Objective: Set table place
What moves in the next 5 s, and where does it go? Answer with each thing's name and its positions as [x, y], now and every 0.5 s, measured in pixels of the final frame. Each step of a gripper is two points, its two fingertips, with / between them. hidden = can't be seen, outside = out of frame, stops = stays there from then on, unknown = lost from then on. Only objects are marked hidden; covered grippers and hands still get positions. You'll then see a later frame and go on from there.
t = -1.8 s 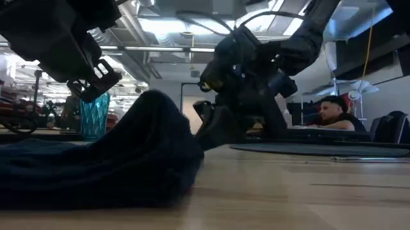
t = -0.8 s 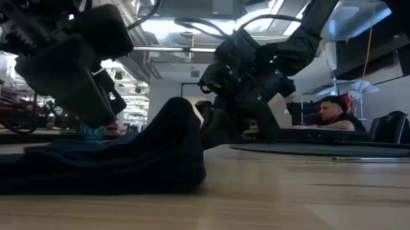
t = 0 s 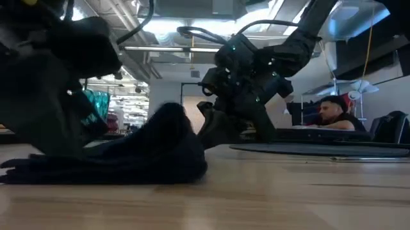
dark blue cloth napkin: [126, 155] [131, 155] [136, 154] [136, 154] [136, 154] [139, 154] [148, 154] [153, 153] [152, 155] [149, 157] [150, 159]
left gripper: [76, 160]/[83, 148] [73, 121]/[82, 127] [70, 82]/[81, 105] [23, 129]/[37, 127] [68, 145]/[73, 139] [75, 153]/[81, 146] [88, 151]/[94, 145] [101, 147]/[106, 142] [103, 146]/[108, 141] [98, 148]/[104, 142] [97, 150]/[103, 144]
right gripper: [195, 144]/[200, 149] [198, 139]/[202, 142] [201, 133]/[204, 136] [220, 125]/[224, 128] [221, 125]/[225, 128] [207, 101]/[222, 110] [205, 96]/[226, 109] [203, 103]/[225, 117] [200, 117]/[217, 129] [200, 139]/[210, 146] [211, 153]/[218, 157]

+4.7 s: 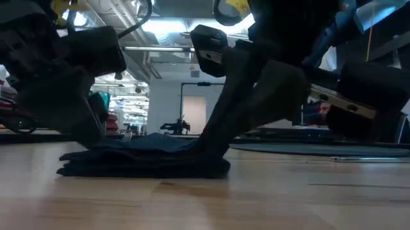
dark blue cloth napkin: [147, 158] [151, 160] [152, 160] [154, 160] [157, 160] [159, 160] [159, 160] [156, 160] [146, 161] stops
left gripper: [96, 148]/[102, 142] [97, 151]/[103, 144] [64, 96]/[68, 103] [103, 89]/[85, 102] [126, 78]/[95, 97] [138, 78]/[103, 98] [147, 107]/[120, 116] [141, 145]/[133, 142] [123, 159]/[125, 153] [156, 154]/[139, 151] [188, 150]/[154, 149]
right gripper: [200, 147]/[208, 152] [218, 157]/[225, 161] [218, 156]/[247, 160] [227, 156]/[248, 157] [218, 132]/[242, 138] [197, 115]/[216, 123] [187, 131]/[192, 133] [194, 143]/[199, 146] [187, 144]/[193, 148] [196, 145]/[202, 148] [204, 145]/[210, 148]

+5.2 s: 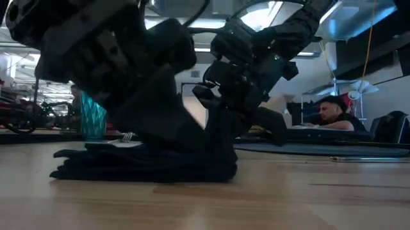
dark blue cloth napkin: [147, 161] [147, 161] [145, 162] [147, 161] [151, 160] [148, 159] [127, 158] [87, 154] [53, 150] [46, 148] [45, 147]
left gripper: [201, 148]/[160, 148] [206, 151]/[158, 151] [209, 151]/[151, 149] [217, 107]/[158, 120] [172, 96]/[137, 95] [163, 147]/[167, 142] [138, 151]/[144, 146] [92, 149]/[100, 145] [38, 147]/[46, 143] [33, 105]/[42, 105] [5, 125]/[13, 123]
right gripper: [208, 146]/[214, 148] [208, 146]/[214, 148] [208, 146]/[214, 148] [206, 144]/[212, 148] [201, 125]/[206, 128] [218, 112]/[223, 114] [231, 104]/[235, 106] [238, 102]/[243, 103] [243, 108]/[248, 109] stops

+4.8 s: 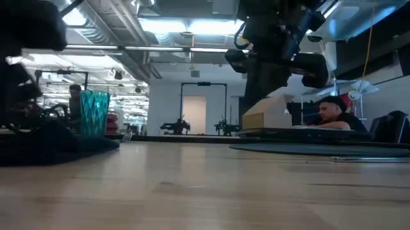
silver fork: [120, 139] [120, 139] [120, 139] [120, 139] [120, 139] [120, 139] [121, 139] [123, 138] [126, 132] [106, 115] [74, 115]
left gripper: [5, 125]/[13, 123] outside outside [96, 100]/[100, 99] [114, 111]/[120, 111] [115, 127]/[126, 129] [116, 135]/[126, 137] [119, 140]/[126, 140] [121, 134]/[124, 134] [106, 118]/[110, 117] [75, 120]/[80, 119]
right gripper: [244, 109]/[249, 111] [244, 109]/[248, 110] [241, 105]/[245, 106] [233, 96]/[238, 98] [232, 95]/[236, 97] [230, 94]/[235, 96] [230, 94]/[234, 96] [230, 94]/[234, 96] [230, 93]/[235, 95] [237, 103]/[242, 105] [242, 111]/[247, 113]

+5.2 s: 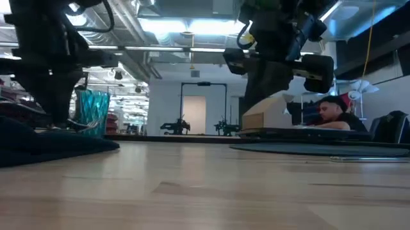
silver fork: [58, 119] [44, 126] [43, 131] [47, 134] [53, 134] stops
left gripper: [58, 125]/[63, 125] [38, 131]/[46, 131] [34, 136]/[42, 135] [37, 138]/[47, 137] [30, 138]/[48, 136] [32, 133]/[49, 132] [58, 117]/[67, 116] [117, 108]/[123, 107] [152, 108]/[156, 106] [179, 94]/[146, 94] [177, 101]/[142, 99]
right gripper: [243, 112]/[248, 114] [243, 112]/[248, 114] [243, 112]/[248, 114] [243, 112]/[248, 114] [243, 112]/[248, 114] [243, 112]/[248, 114] [245, 111]/[249, 113] [251, 107]/[255, 109] [283, 112]/[288, 114] [338, 117]/[345, 118] [343, 139]/[365, 142]

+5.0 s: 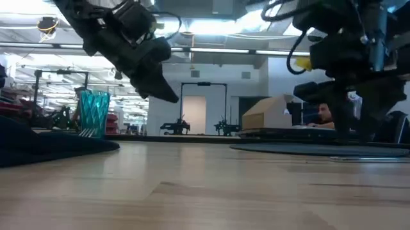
silver table knife: [373, 160] [372, 160] [363, 158] [355, 157] [354, 157] [354, 157] [353, 156] [350, 155] [338, 156] stops
left gripper: [177, 101]/[142, 99] [174, 105]/[141, 100] [172, 108]/[138, 102] [170, 111]/[136, 105] [169, 112]/[135, 106] [168, 113]/[134, 107] [168, 113]/[134, 107] [168, 113]/[134, 107] [168, 113]/[134, 107] [168, 113]/[134, 107] [164, 115]/[131, 108]
right gripper: [343, 139]/[365, 142] [344, 157]/[368, 162] [336, 153]/[351, 156] [328, 148]/[335, 151] [326, 146]/[332, 148] [323, 146]/[338, 149] [329, 152]/[338, 155] [330, 153]/[335, 155] [318, 139]/[323, 141] [321, 142]/[329, 143] [330, 153]/[339, 156]

